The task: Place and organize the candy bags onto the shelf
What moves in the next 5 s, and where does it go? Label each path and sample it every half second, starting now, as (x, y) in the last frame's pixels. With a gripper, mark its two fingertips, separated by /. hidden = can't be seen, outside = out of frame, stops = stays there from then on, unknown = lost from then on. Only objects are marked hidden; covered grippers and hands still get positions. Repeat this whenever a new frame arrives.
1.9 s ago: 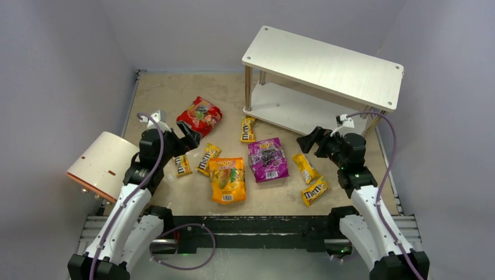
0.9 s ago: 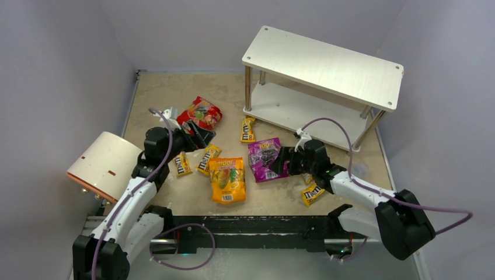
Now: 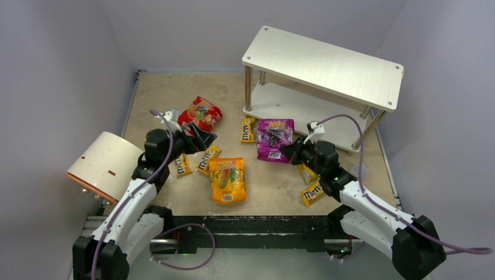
purple candy bag: (275, 140) (275, 105) (272, 98) stops
orange candy bag: (227, 180) (227, 180) (227, 180) (227, 180) (229, 180) (233, 176) (237, 162) (243, 155) (247, 150) (283, 145) (304, 126)
robot's left gripper: (199, 137)/(215, 135) (199, 138)/(214, 136) (198, 141)/(214, 138) (198, 157)/(214, 151) (208, 178)/(219, 173) (225, 173)/(225, 173) (231, 156)/(231, 156) (235, 152)/(235, 152) (232, 145)/(238, 154) (205, 137)/(223, 137) (203, 139)/(221, 138)
robot's right gripper: (281, 147)/(281, 147) (277, 114)/(277, 114) (271, 100)/(281, 103) (272, 113)/(292, 117) (263, 139)/(280, 136) (259, 162)/(270, 158) (250, 169)/(257, 165) (249, 168)/(248, 163) (251, 160)/(251, 159) (280, 151)/(283, 152) (301, 130)/(304, 131)

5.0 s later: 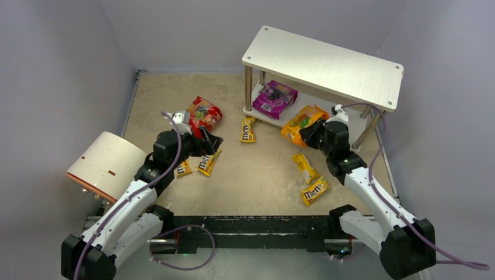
orange candy bag: (304, 125) (303, 123) (303, 120) (304, 117) (305, 111) stops
robot's left gripper: (203, 139)/(221, 138) (206, 138)/(224, 138) (206, 138)/(224, 139) (207, 139)/(225, 140) (207, 139)/(225, 140) (207, 139)/(225, 140) (207, 139)/(225, 140) (208, 139)/(225, 140) (208, 140)/(226, 141) (202, 140)/(221, 137) (177, 108)/(197, 100)
robot's right gripper: (301, 130)/(303, 131) (301, 122)/(306, 124) (308, 120)/(310, 121) (311, 118)/(313, 119) (314, 112)/(317, 114) (307, 108)/(313, 110) (306, 107)/(321, 113) (301, 118)/(314, 122) (306, 122)/(307, 123) (304, 123)/(305, 123) (297, 123)/(316, 125)

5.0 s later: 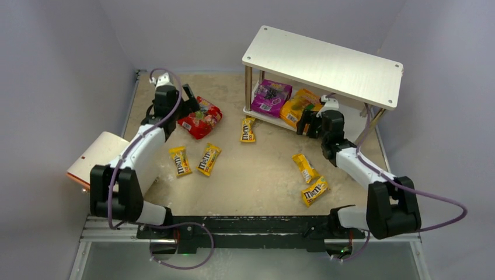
red candy bag: (200, 118) (200, 118) (202, 122) (204, 127) (206, 130) (210, 130) (217, 134) (223, 142) (225, 146) (226, 145) (232, 150)
robot's left gripper: (177, 111)/(197, 103) (183, 105)/(200, 102) (194, 112)/(206, 111) (193, 116)/(207, 115) (196, 124)/(209, 124) (205, 122)/(206, 122) (216, 129)/(217, 128) (219, 138)/(220, 137) (222, 141)/(223, 141) (223, 142)/(224, 141) (216, 146)/(232, 135)
robot's right gripper: (297, 123)/(315, 125) (294, 135)/(312, 135) (291, 137)/(308, 136) (289, 138)/(306, 138) (287, 140)/(303, 139) (284, 139)/(299, 136) (229, 162)/(242, 139) (220, 164)/(227, 140) (220, 166)/(225, 143) (222, 163)/(226, 143) (229, 157)/(230, 153)

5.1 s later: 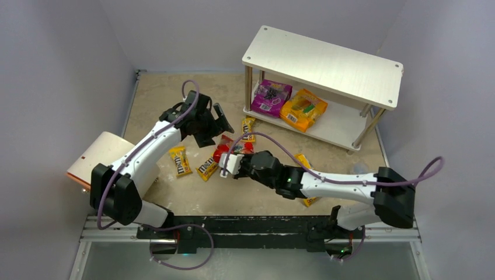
red candy bag: (234, 151) (279, 135) (321, 118) (342, 116) (336, 122) (327, 131) (320, 146) (316, 161) (315, 158) (313, 155) (317, 155)
yellow M&M's packet: (306, 168) hidden (306, 168) (306, 168) (306, 168) (306, 168) (305, 169) (297, 177) stops
robot's left gripper: (215, 142)/(233, 131) (189, 127)/(210, 116) (185, 122)/(206, 116) (182, 119)/(204, 113) (181, 118)/(203, 113) (180, 118)/(202, 113) (181, 120)/(203, 114) (181, 123)/(203, 117) stops
robot's right gripper: (232, 157)/(233, 154) (276, 139)/(279, 136) (317, 122)/(319, 120) (336, 118)/(339, 115) (325, 123)/(335, 113) (313, 125)/(330, 107) (301, 128)/(319, 130) (308, 138)/(327, 146) (317, 152)/(333, 166) (318, 150)/(330, 162) (327, 155)/(327, 155)

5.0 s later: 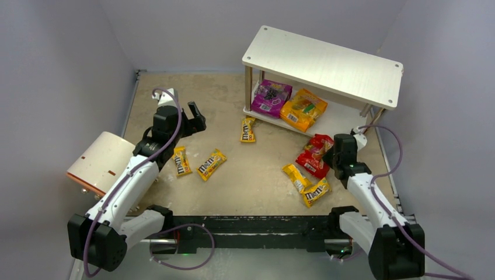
red candy bag: (317, 155) (323, 145) (329, 132) (335, 128) (335, 126) (337, 126) (338, 123) (338, 119) stops
robot's left gripper: (182, 124)/(204, 118) (181, 124)/(204, 118) (181, 124)/(203, 118) (181, 125)/(203, 118) (181, 124)/(203, 118) (182, 124)/(204, 118) (182, 124)/(204, 119) (182, 124)/(204, 119) (183, 124)/(205, 119) (185, 129)/(207, 122) (185, 140)/(205, 131)
robot's right gripper: (326, 155)/(327, 155) (332, 142)/(332, 142) (336, 127)/(336, 128) (343, 125)/(344, 125) (339, 116)/(349, 127) (335, 120)/(350, 133) (330, 143)/(337, 148) (330, 135)/(337, 139) (322, 129)/(332, 132) (284, 133)/(292, 133) (293, 125)/(300, 125)

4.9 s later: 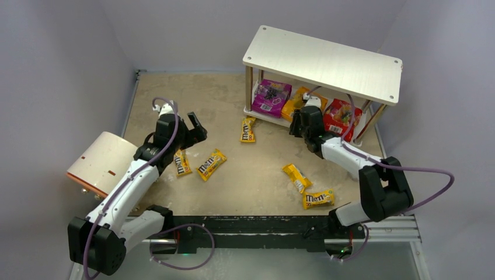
yellow M&M's packet: (212, 165) (212, 165) (212, 165) (213, 165) (214, 166) (213, 159) (215, 157) (215, 156) (217, 157) (242, 86) (268, 44)
robot's left gripper: (185, 139)/(205, 131) (184, 149)/(205, 140) (196, 158)/(214, 151) (206, 160)/(218, 157) (213, 161)/(214, 161) (210, 155)/(211, 154) (212, 153)/(213, 153) (212, 155)/(212, 154) (208, 156)/(213, 149) (177, 149)/(195, 132) (175, 168)/(196, 155)
robot's right gripper: (292, 125)/(298, 126) (292, 126)/(305, 126) (281, 141)/(299, 137) (273, 148)/(286, 139) (272, 149)/(286, 140) (254, 159)/(267, 143) (220, 177)/(225, 155) (209, 167)/(210, 154) (212, 163)/(212, 159) (235, 109)/(237, 105) (258, 36)/(261, 33)

